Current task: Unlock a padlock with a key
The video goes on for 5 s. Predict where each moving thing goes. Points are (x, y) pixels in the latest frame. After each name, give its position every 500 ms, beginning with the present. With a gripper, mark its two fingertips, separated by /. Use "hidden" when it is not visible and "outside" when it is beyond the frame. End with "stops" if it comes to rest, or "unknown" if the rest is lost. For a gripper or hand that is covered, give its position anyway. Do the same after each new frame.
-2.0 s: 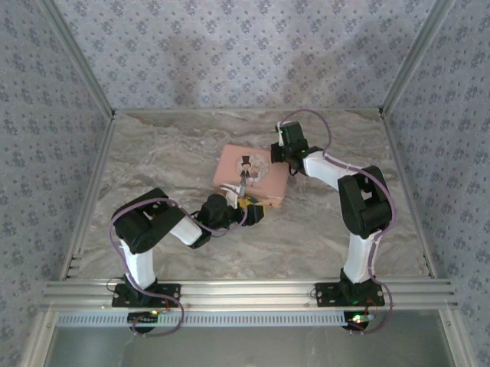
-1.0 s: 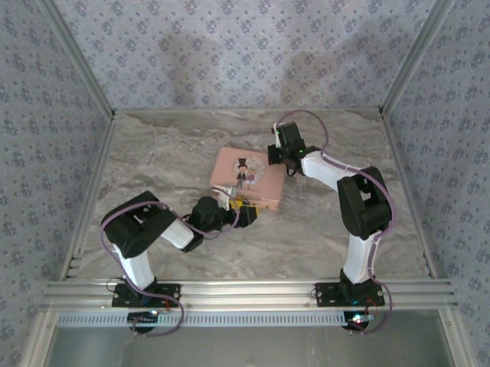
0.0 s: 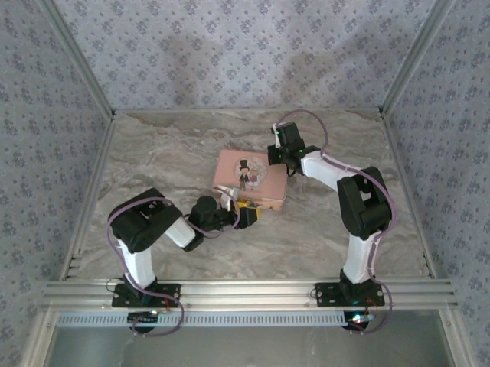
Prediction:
pink tin box: (250, 179) (250, 178) (249, 178) (248, 178) (249, 178) (251, 178) (253, 176) (256, 173) (258, 170) (257, 167) (256, 166)
small blue padlock: (248, 205) (247, 205) (246, 205) (244, 205) (243, 205) (246, 204) (251, 200) (257, 195) (262, 190) stops
robot's left gripper: (250, 204)/(260, 208) (255, 206)/(264, 208) (252, 205)/(258, 206) (246, 205)/(253, 206) (249, 206)/(250, 207) (250, 207)/(251, 207) (255, 205)/(256, 205) (260, 198)/(261, 197) (264, 194)/(264, 194) stops
robot's right gripper: (273, 147)/(273, 147) (274, 147)/(274, 147) (272, 147)/(273, 147) (272, 147)/(272, 147) (272, 147)/(272, 147) (281, 146)/(282, 146) (300, 148)/(300, 148) (303, 160)/(303, 160) (296, 177)/(297, 177) (288, 198)/(288, 198) (287, 197)/(287, 197)

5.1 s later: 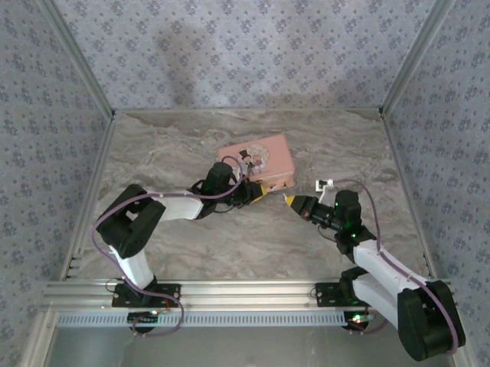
robot's left gripper: (265, 192)/(266, 192) (265, 192)/(265, 191) (265, 191)/(265, 191) (265, 191)/(265, 191) (265, 190)/(265, 189) (265, 189)/(265, 188) (265, 188)/(265, 187) (264, 183)/(264, 182) (264, 183)/(265, 182) (265, 183)/(265, 182) (262, 178)/(263, 177)
robot's right gripper: (288, 197)/(288, 197) (284, 190)/(284, 190) (273, 194)/(274, 195) (269, 198)/(269, 199) (269, 197)/(269, 197) (267, 196)/(268, 196) (267, 195)/(267, 195) (266, 189)/(266, 189) (269, 186)/(269, 187) (266, 185)/(266, 185) (263, 178)/(263, 178)

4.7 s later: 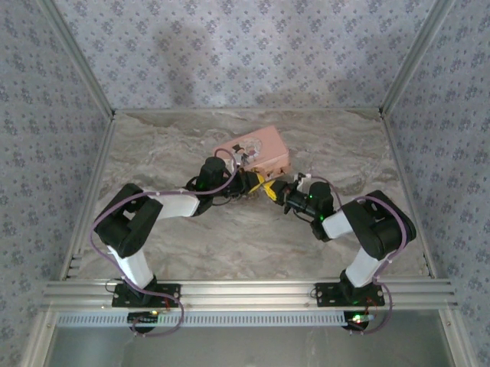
pink tin box: (252, 159) (254, 161) (255, 163) (257, 165) (258, 164) (259, 164) (260, 164) (260, 164) (259, 165) (259, 168) (258, 172)
small blue padlock: (261, 180) (262, 183) (263, 186) (264, 189) (265, 188) (266, 188) (268, 188) (268, 188) (267, 189) (265, 192) (263, 197)
small metal key: (264, 188) (266, 192) (267, 196) (269, 199) (269, 198) (269, 198) (270, 197) hidden hidden hidden (265, 207)
robot's left gripper: (264, 181)/(264, 180) (262, 178)/(263, 177) (265, 191)/(266, 190) (265, 192)/(266, 192) (266, 192)/(266, 191) (268, 190)/(269, 190) (269, 190)/(269, 189) (268, 189)/(269, 189) (267, 189)/(268, 188) (267, 189)/(268, 188) (262, 201)/(265, 199)
robot's right gripper: (265, 182)/(265, 183) (263, 178)/(263, 179) (270, 190)/(270, 194) (283, 195)/(290, 197) (273, 201)/(284, 196) (265, 201)/(274, 196) (264, 196)/(273, 190) (261, 195)/(269, 190) (265, 192)/(266, 192) (266, 192)/(266, 192) (263, 203)/(263, 203)

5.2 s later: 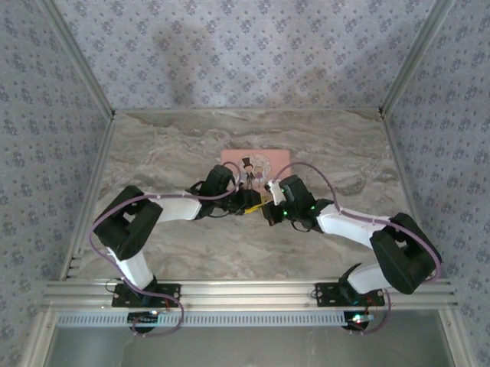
pink tin box: (256, 176) (256, 176) (256, 176) (257, 175) (258, 174) (258, 173) (258, 173) (257, 175) (256, 180) (255, 183) (256, 186)
robot's left gripper: (259, 205)/(264, 201) (254, 206)/(260, 201) (239, 200)/(248, 194) (218, 193)/(229, 187) (223, 191)/(234, 184) (222, 190)/(233, 184) (221, 189)/(232, 182) (218, 189)/(228, 182) (211, 186)/(222, 178) (214, 188)/(223, 182) (218, 186)/(227, 180)
robot's right gripper: (261, 207)/(261, 207) (262, 211)/(268, 209) (263, 213)/(273, 208) (264, 207)/(274, 204) (258, 210)/(270, 206) (254, 208)/(266, 204) (253, 205)/(260, 204) (256, 208)/(257, 208) (259, 215)/(260, 214) (259, 215)/(259, 215) (253, 216)/(253, 215)

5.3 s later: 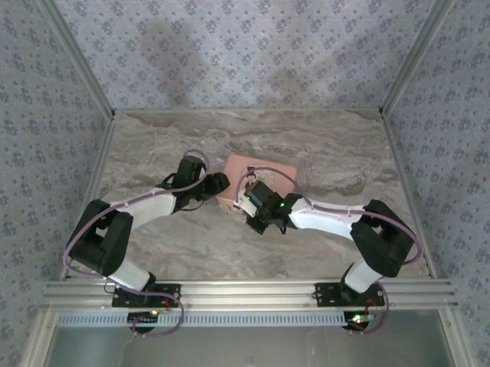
robot's left gripper: (220, 187)/(228, 181) (218, 186)/(228, 180) (206, 187)/(217, 179) (198, 195)/(209, 187) (195, 203)/(207, 195) (193, 202)/(206, 195) (192, 204)/(205, 196) (182, 200)/(200, 191) (146, 178)/(174, 169) (134, 189)/(160, 182) (133, 177)/(158, 170)
robot's right gripper: (248, 214)/(249, 214) (246, 216)/(247, 215) (241, 213)/(242, 212) (256, 207)/(256, 206) (303, 194)/(303, 194) (321, 206)/(322, 206) (316, 205)/(324, 207) (315, 184)/(336, 190) (336, 166)/(363, 175) (342, 176)/(369, 183) (334, 172)/(361, 176)

